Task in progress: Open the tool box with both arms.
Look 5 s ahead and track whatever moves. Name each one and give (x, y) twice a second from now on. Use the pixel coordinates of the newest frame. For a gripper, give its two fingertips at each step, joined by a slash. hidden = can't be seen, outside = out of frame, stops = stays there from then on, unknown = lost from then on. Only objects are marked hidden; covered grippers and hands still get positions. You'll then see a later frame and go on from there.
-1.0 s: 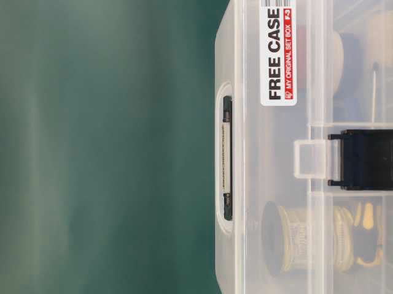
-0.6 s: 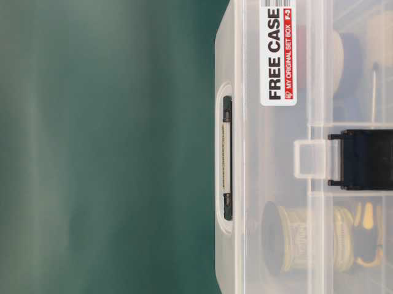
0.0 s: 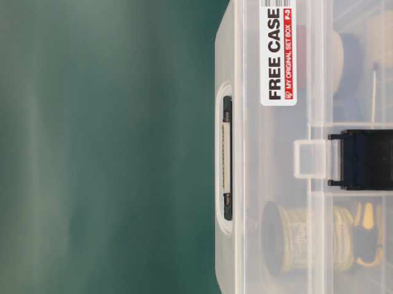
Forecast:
translucent plastic tool box lid: (265, 158) (265, 158) (265, 158) (256, 158) (229, 157) (211, 156) (198, 155) (195, 155) (195, 156) (197, 156) (201, 157)
right gripper: outside outside outside outside outside outside (165, 4)/(61, 0) (169, 16)/(63, 0) (174, 32)/(64, 0) (180, 43)/(67, 2) (183, 43)/(70, 5)

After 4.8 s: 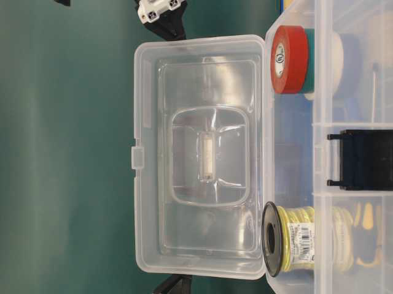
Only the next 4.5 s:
translucent plastic tool box lid: (200, 157) (201, 157) (207, 157) (214, 156) stops
right gripper: (183, 44)/(69, 5) (184, 42)/(71, 5) (183, 24)/(73, 2) (182, 5)/(76, 0) (191, 14)/(86, 0) outside outside outside outside outside

